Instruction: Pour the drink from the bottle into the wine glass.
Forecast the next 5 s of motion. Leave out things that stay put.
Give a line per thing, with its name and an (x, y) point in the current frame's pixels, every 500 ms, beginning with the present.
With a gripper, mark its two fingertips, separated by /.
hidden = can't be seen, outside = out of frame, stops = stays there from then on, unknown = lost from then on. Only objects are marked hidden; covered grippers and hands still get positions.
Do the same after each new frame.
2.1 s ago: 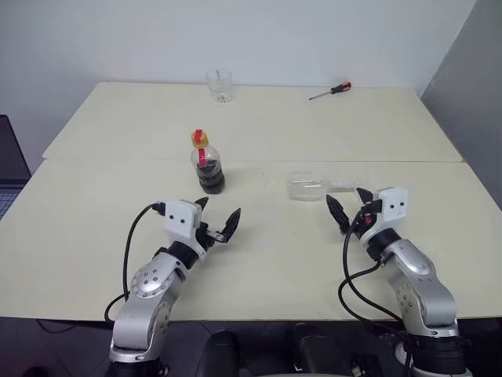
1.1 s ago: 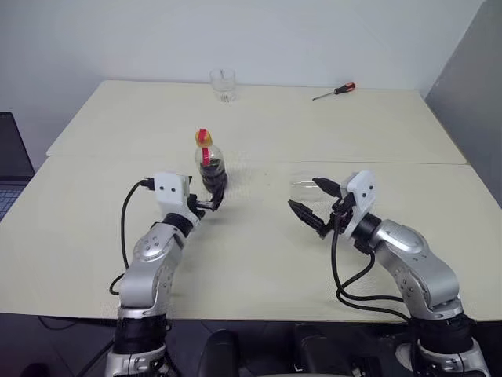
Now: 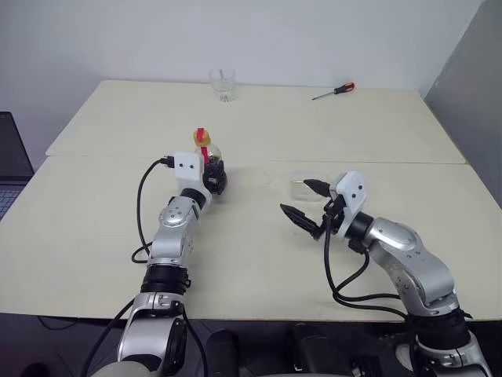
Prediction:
plastic bottle of dark drink: (211, 165) (232, 177) (250, 187) (251, 189) (252, 188) stops
yellow bottle cap with red tape: (202, 137) (228, 148) (251, 159) (251, 161) (252, 161) (253, 161) (253, 160) (254, 159) (254, 157) (252, 163) (251, 161)
left gripper: (198, 169)/(222, 168) (221, 176)/(243, 180) (240, 184)/(262, 192) (240, 187)/(263, 194) (241, 186)/(265, 193) stops
right gripper: (280, 204)/(303, 181) (272, 165)/(298, 142) (254, 166)/(278, 144) (245, 170)/(270, 150) (245, 169)/(271, 150) (245, 168)/(267, 152) (245, 164)/(259, 154) (245, 162)/(255, 151) (247, 163)/(254, 147) (246, 169)/(249, 151) (242, 170)/(252, 140)

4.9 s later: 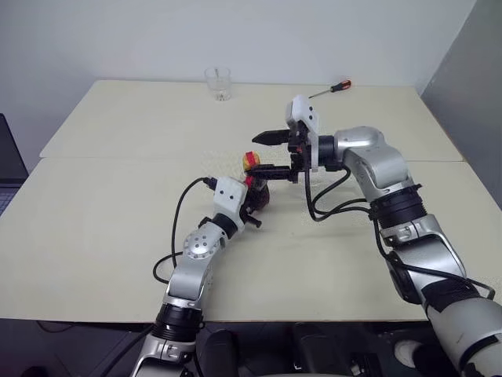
right gripper: (245, 172)/(252, 141) (233, 164)/(251, 136) (226, 162)/(248, 138) (221, 160)/(247, 141) (229, 157)/(254, 139) (234, 158)/(259, 138) (239, 161)/(264, 139) (242, 162)/(267, 139) (233, 160)/(258, 140) (227, 153)/(253, 136) (229, 151)/(255, 133)

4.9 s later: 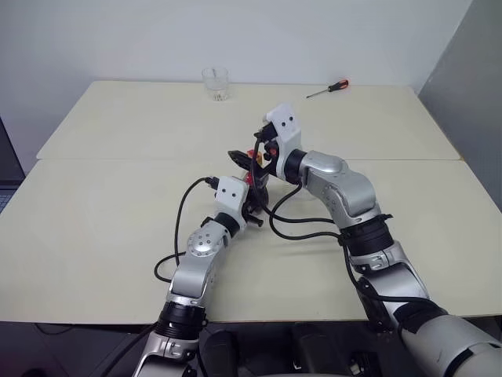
right gripper: (227, 152)/(253, 134) (235, 151)/(261, 131) (243, 156)/(268, 136) (247, 159)/(267, 143) (249, 160)/(262, 147) (250, 156)/(264, 145) (248, 160)/(265, 144) (246, 165)/(266, 143) (242, 160)/(264, 138) (238, 154)/(262, 131) (238, 153)/(263, 131)

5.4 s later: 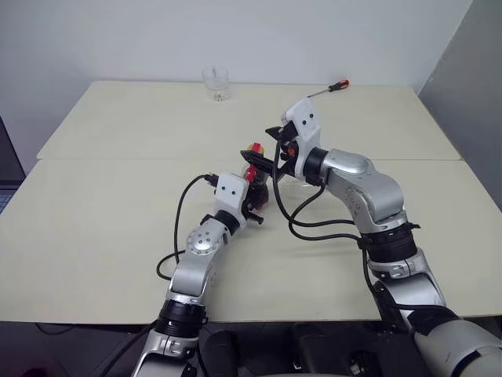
plastic bottle of dark drink: (255, 179) (254, 179) (255, 179) (257, 177) (257, 177) (256, 177) (253, 181) (212, 174) (178, 170) (166, 170) (161, 172)
yellow bottle cap with red tape: (256, 151) (254, 151) (255, 151) (258, 149) (259, 148) (264, 141) (297, 132) (358, 156) (393, 182) (392, 194) (391, 194)
left gripper: (244, 180)/(267, 188) (243, 180)/(266, 188) (244, 179)/(267, 187) (245, 179)/(268, 186) (246, 178)/(268, 185) (246, 178)/(268, 186) (242, 181)/(265, 188) (201, 177)/(223, 179) (166, 174)/(188, 173) (154, 175)/(176, 173) (148, 177)/(174, 176)
right gripper: (240, 152)/(265, 130) (243, 155)/(262, 138) (245, 156)/(260, 144) (247, 154)/(263, 143) (248, 152)/(265, 142) (253, 145)/(270, 137) (288, 134)/(304, 128) (350, 157)/(364, 153) (385, 180)/(400, 179) (383, 186)/(407, 186) (384, 175)/(418, 174)

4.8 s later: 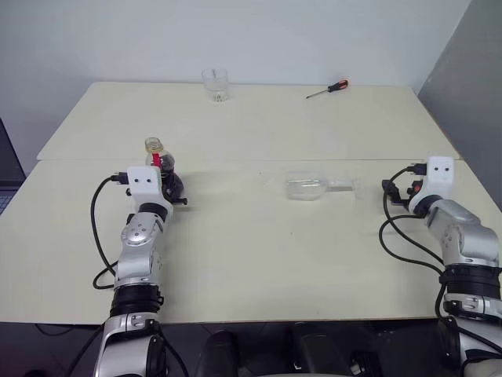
clear wine glass: (321, 186) (321, 186) (321, 186) (321, 186) (321, 186) (321, 186) (321, 185) (320, 182) (319, 181) (300, 155) (267, 123)
left gripper: (152, 176)/(174, 174) (142, 178)/(175, 179) (143, 194)/(180, 194) (178, 211)/(213, 214) (248, 193)/(272, 214) (251, 202)/(273, 225) (250, 205)/(273, 227) (249, 205)/(272, 228) (249, 205)/(272, 227) (249, 203)/(272, 225) (229, 198)/(255, 214)
right gripper: (383, 182)/(416, 182) (387, 163)/(422, 163) (378, 157)/(409, 146) (355, 167)/(379, 138) (338, 194)/(356, 167) (333, 201)/(346, 172) (334, 198)/(342, 174) (334, 188)/(337, 176) (332, 184)/(333, 178) (307, 164)/(311, 158) (264, 139)/(274, 134)

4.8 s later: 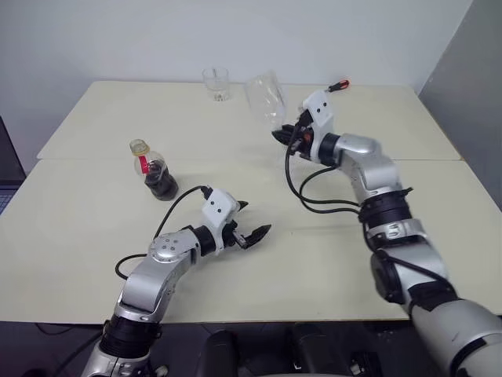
plastic bottle of dark drink: (156, 173) (156, 173) (156, 173) (156, 173) (156, 173) (156, 173) (156, 173) (156, 173) (156, 173) (159, 171) (166, 169)
clear wine glass: (272, 115) (263, 135) (265, 158) (270, 168) (267, 172) stops
left gripper: (248, 203)/(271, 225) (210, 195)/(237, 204) (209, 199)/(236, 207) (215, 194)/(242, 203) (218, 192)/(245, 202) (208, 192)/(235, 198) (180, 195)/(209, 198) (160, 186)/(192, 187) (140, 176)/(175, 175) (147, 172)/(182, 172) (154, 172)/(178, 169)
right gripper: (272, 133)/(281, 126) (257, 149)/(267, 146) (260, 168)/(269, 165) (263, 182)/(272, 179) (261, 205)/(274, 195) (277, 213)/(295, 195) (301, 204)/(317, 179) (305, 189)/(319, 160) (308, 174)/(320, 141) (303, 161)/(319, 127) (305, 158)/(322, 124)

